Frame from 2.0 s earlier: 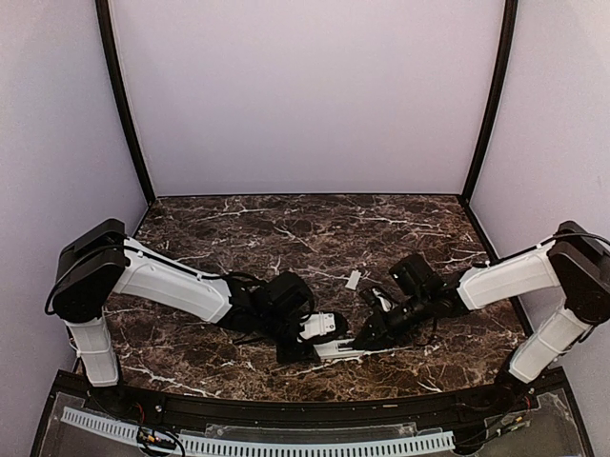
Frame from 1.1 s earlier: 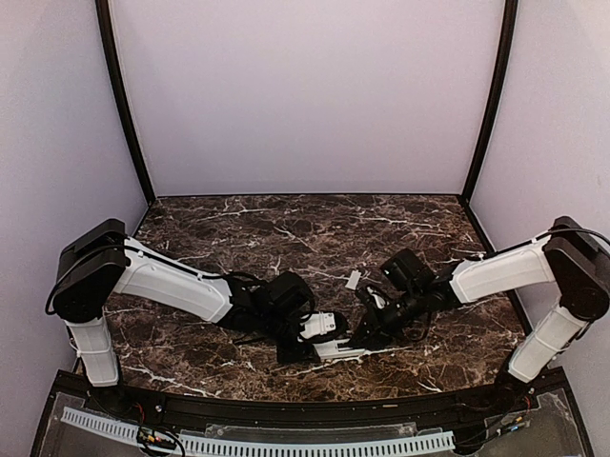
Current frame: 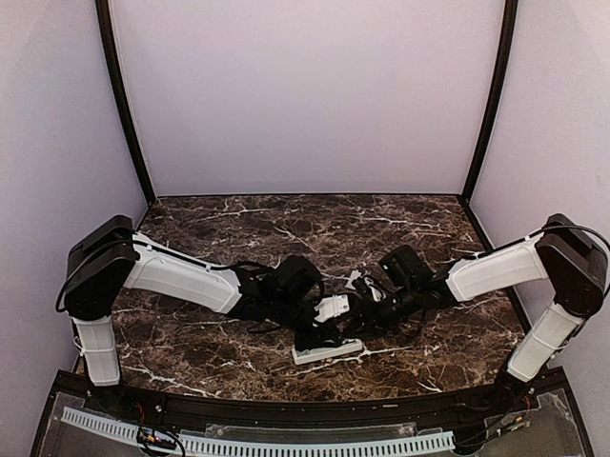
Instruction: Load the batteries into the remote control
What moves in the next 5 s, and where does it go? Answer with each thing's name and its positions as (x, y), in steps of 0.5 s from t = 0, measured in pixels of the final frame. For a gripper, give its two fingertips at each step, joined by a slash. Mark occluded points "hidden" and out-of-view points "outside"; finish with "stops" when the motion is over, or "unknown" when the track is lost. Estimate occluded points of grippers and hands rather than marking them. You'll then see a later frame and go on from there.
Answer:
robot's left gripper: (339, 337)/(340, 345) (341, 337)/(342, 344) (343, 339)/(344, 345) (343, 342)/(344, 346) (342, 343)/(343, 346) (339, 345)/(339, 346) (339, 343)/(340, 347) (322, 341)/(324, 362) (319, 347)/(321, 361) (329, 341)/(332, 357) (340, 335)/(342, 344)

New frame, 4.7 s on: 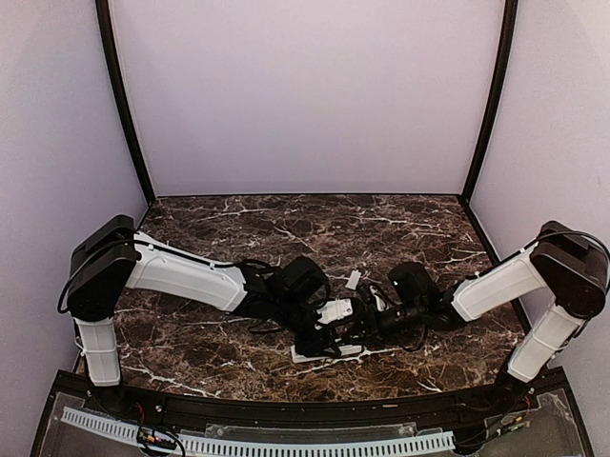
robot's left gripper: (336, 339)/(339, 355) (340, 332)/(341, 339) (335, 339)/(337, 349) (340, 340)/(341, 350) (340, 341)/(340, 348) (339, 342)/(339, 349) (339, 348)/(339, 349) (341, 348)/(341, 348) (343, 350)/(343, 350) (343, 344)/(343, 348) (318, 342)/(319, 364)
robot's right gripper: (345, 341)/(346, 342) (346, 344)/(347, 345) (345, 345)/(346, 345) (345, 345)/(346, 345) (344, 342)/(346, 343) (344, 341)/(348, 342) (347, 342)/(353, 344) (349, 341)/(358, 344) (360, 340)/(363, 340) (359, 337)/(360, 338) (357, 337)/(358, 338)

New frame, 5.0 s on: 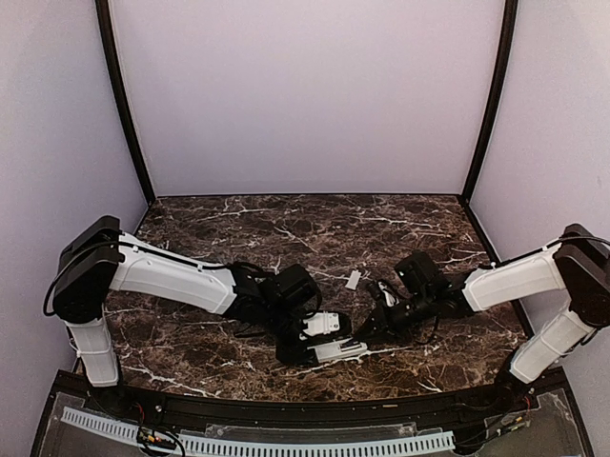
robot's right gripper: (357, 337)/(358, 338) (355, 338)/(356, 339) (354, 340)/(355, 341) (350, 341)/(358, 343) (351, 338)/(362, 340) (366, 343)/(377, 343) (373, 328)/(383, 329) (371, 329)/(377, 330) (368, 331)/(369, 331) (367, 337)/(367, 337) (365, 336)/(365, 336)

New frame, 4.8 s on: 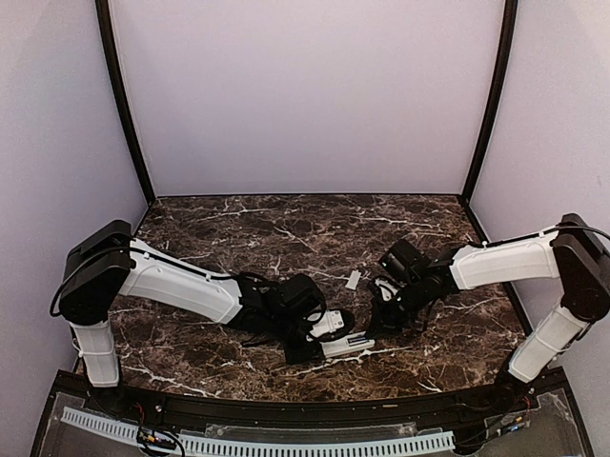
robot's left gripper: (317, 344)/(321, 358) (317, 344)/(321, 358) (317, 344)/(321, 358) (317, 344)/(321, 358) (317, 344)/(321, 358) (317, 344)/(321, 358) (318, 345)/(321, 358) (317, 339)/(321, 360) (296, 336)/(300, 360) (285, 339)/(291, 359) (285, 339)/(291, 358)
robot's right gripper: (366, 337)/(366, 337) (365, 336)/(365, 336) (363, 335)/(366, 335) (363, 335)/(367, 335) (365, 336)/(366, 336) (365, 333)/(369, 333) (361, 325)/(366, 324) (353, 301)/(362, 296) (359, 314)/(359, 304) (365, 336)/(363, 331) (361, 337)/(360, 335)

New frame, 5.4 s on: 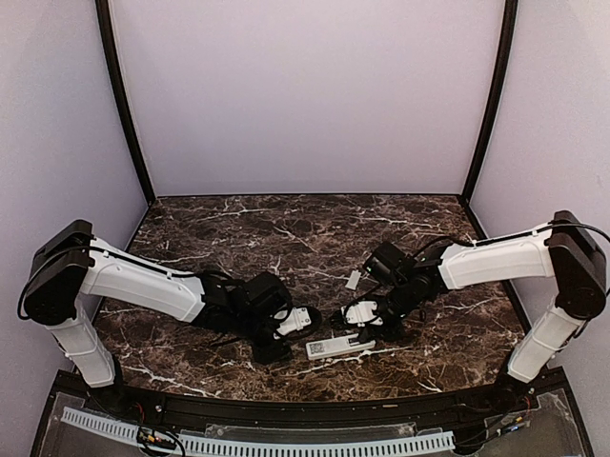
dark battery: hidden hidden hidden (417, 296) (417, 296) (417, 296) (417, 296) (417, 296) (417, 296) (415, 293) (368, 238)
robot's right gripper: (362, 341)/(361, 339) (360, 341)/(358, 332) (359, 342)/(355, 328) (359, 345)/(356, 334) (357, 345)/(355, 338) (356, 344)/(354, 338) (349, 319)/(348, 306) (413, 264)/(424, 263) (417, 291)/(426, 290) (415, 297)/(417, 297) (370, 239)/(371, 238)

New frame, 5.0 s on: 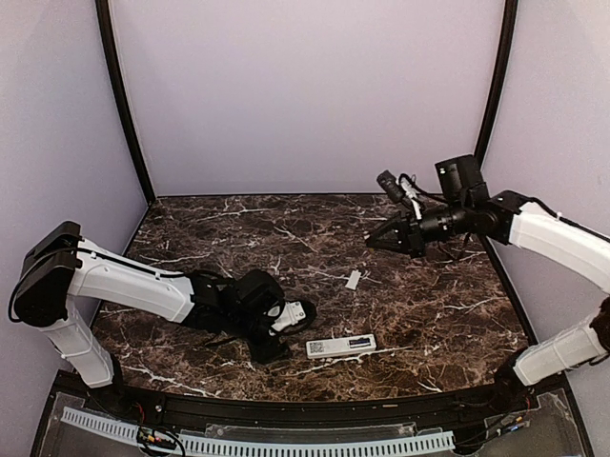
white remote control: (341, 347) (341, 347) (341, 347) (341, 346) (335, 332) (326, 304) (321, 313) (319, 338) (317, 353) stops
dark battery: (359, 341) (359, 341) (359, 341) (359, 340) (354, 328) (346, 302) (341, 311) (338, 336) (336, 351) stops
dark battery: (367, 238) (381, 231) (377, 246) (376, 249) (376, 247) (376, 242) (365, 266) (348, 303) (332, 333) (331, 341) (331, 347)
robot's left gripper: (282, 334)/(291, 356) (299, 330)/(305, 354) (310, 339)/(312, 367) (316, 344)/(317, 358) (304, 311)/(305, 327) (295, 281)/(294, 299) (295, 314)/(293, 331) (293, 345)/(290, 360) (287, 339)/(283, 364) (276, 339)/(275, 365) (288, 343)/(286, 368)
robot's right gripper: (368, 242)/(368, 242) (380, 235)/(380, 234) (377, 251)/(376, 250) (376, 254)/(376, 252) (376, 249)/(376, 247) (377, 244)/(377, 243) (368, 255)/(368, 254) (346, 313)/(346, 312) (334, 338)/(335, 337) (326, 351)/(326, 350) (326, 353)/(326, 352)

